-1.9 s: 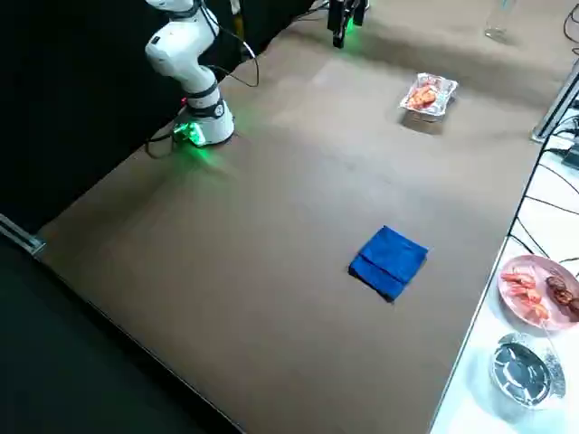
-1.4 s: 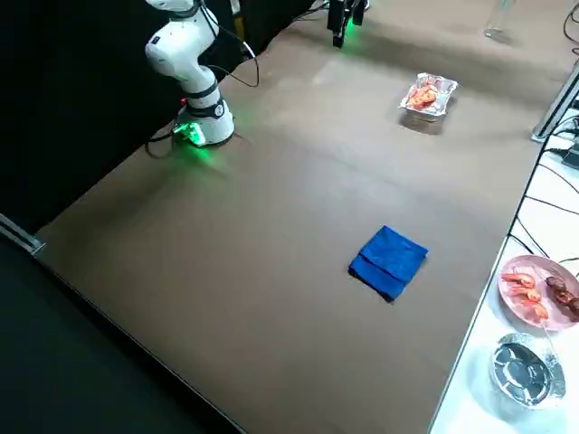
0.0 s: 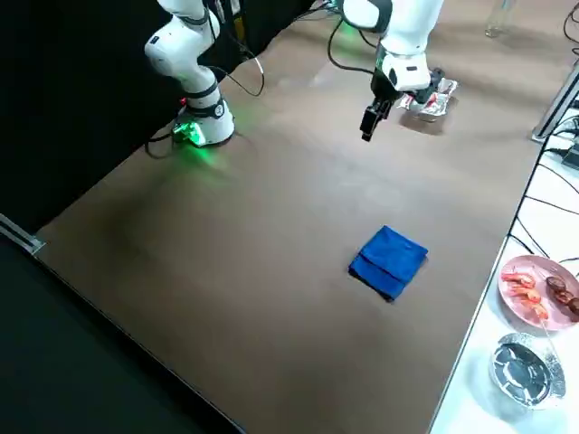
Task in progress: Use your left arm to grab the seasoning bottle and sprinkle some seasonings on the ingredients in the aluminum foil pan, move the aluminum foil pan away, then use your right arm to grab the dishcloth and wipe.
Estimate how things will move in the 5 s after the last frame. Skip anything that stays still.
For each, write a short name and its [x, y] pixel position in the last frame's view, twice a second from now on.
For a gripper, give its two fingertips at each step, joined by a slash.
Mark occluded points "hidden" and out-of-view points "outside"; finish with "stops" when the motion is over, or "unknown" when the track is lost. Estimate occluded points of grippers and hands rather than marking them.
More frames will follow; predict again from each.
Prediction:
left gripper: [365, 140]/[365, 130] [366, 164]/[364, 155] [366, 187]/[364, 179] [366, 206]/[363, 199] [364, 205]/[362, 197] [361, 195]/[359, 187] [357, 149]/[356, 140] [353, 103]/[352, 93] [349, 89]/[347, 77] stops

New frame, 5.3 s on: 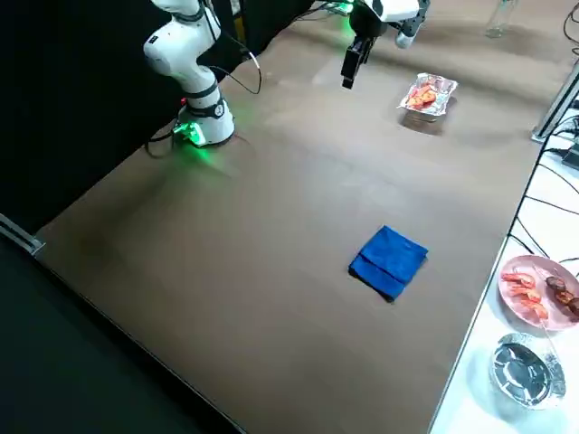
clear seasoning bottle with blue cap: [502, 10] [503, 5] [501, 0] [482, 2] [479, 8] [477, 15] [474, 22] [468, 28] [463, 35] [462, 39] [461, 43]

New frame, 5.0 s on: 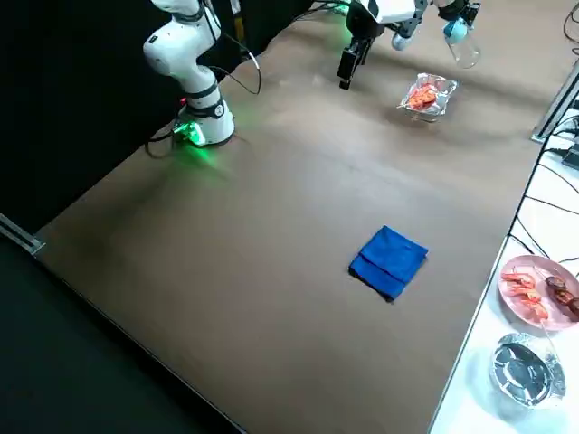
clear seasoning bottle with blue cap: [461, 43] [461, 46] [460, 49] [460, 48] [460, 43] [466, 26] [487, 0] [485, 5] [483, 9] [482, 14] [480, 22]
right gripper: [448, 25]/[470, 28] [447, 29]/[469, 31] [446, 33]/[468, 34] [446, 33]/[468, 35] [446, 25]/[469, 28] [447, 12]/[470, 16] outside outside outside outside [481, 0]/[502, 3]

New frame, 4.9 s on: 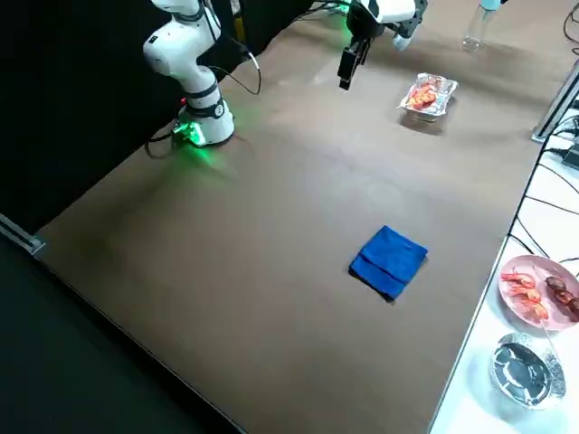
aluminum foil pan with shrimp: [428, 97] [428, 97] [428, 97] [428, 97] [428, 97] [428, 97] [428, 97] [428, 97] [428, 97] [420, 94] [410, 92]
left gripper: [344, 89]/[342, 77] [349, 81]/[347, 68] [353, 73]/[352, 59] [357, 66]/[356, 52] [357, 66]/[356, 52] [357, 66]/[356, 52] [363, 95]/[361, 82] [371, 132]/[368, 120] [378, 169]/[375, 159] [379, 197]/[376, 188] [380, 224]/[375, 217]
right gripper: [481, 0]/[502, 3] outside outside outside outside [443, 24]/[461, 37] [439, 38]/[455, 49] [434, 55]/[446, 63] [429, 72]/[438, 78] [418, 74]/[425, 78] [407, 73]/[412, 75]

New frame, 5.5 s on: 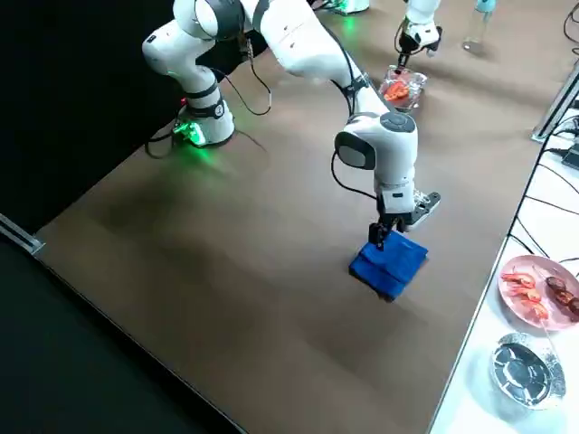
aluminum foil pan with shrimp: [401, 89] [388, 86] [376, 83] [364, 80] stops
blue dishcloth: [388, 262] [388, 264] [388, 265] [388, 263] [392, 212] [406, 147] [411, 120] [408, 114] [404, 108] [409, 106] [416, 106]
left gripper: [380, 250]/[374, 243] [381, 251]/[376, 246] [383, 253]/[379, 248] [385, 250]/[382, 247] [393, 196]/[391, 193] [409, 133]/[407, 130] [413, 108]/[411, 105] [411, 103]/[408, 101] [408, 99]/[406, 97] [414, 99]/[412, 97] [422, 99]/[419, 98]
right gripper: [397, 72]/[400, 73] [387, 70]/[389, 70] [376, 67]/[379, 68] [370, 63]/[372, 64] [417, 46]/[420, 47] outside outside outside outside outside outside

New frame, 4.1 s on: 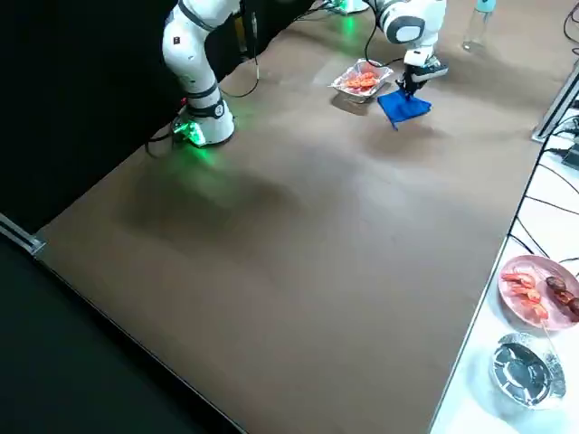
blue dishcloth: [404, 107] [410, 106] [416, 105] [415, 101] [414, 98] [414, 111] [414, 125] [409, 155] [402, 186] [394, 213] [390, 217]
left gripper: [408, 99]/[405, 97] [415, 99]/[413, 97] [421, 99]/[419, 97] [421, 96]/[418, 94] [420, 92]/[417, 90] [420, 104]/[418, 102] [421, 115]/[418, 113] [413, 144]/[411, 141] [405, 173]/[403, 170] [396, 197]/[396, 194] [393, 203]/[392, 199]

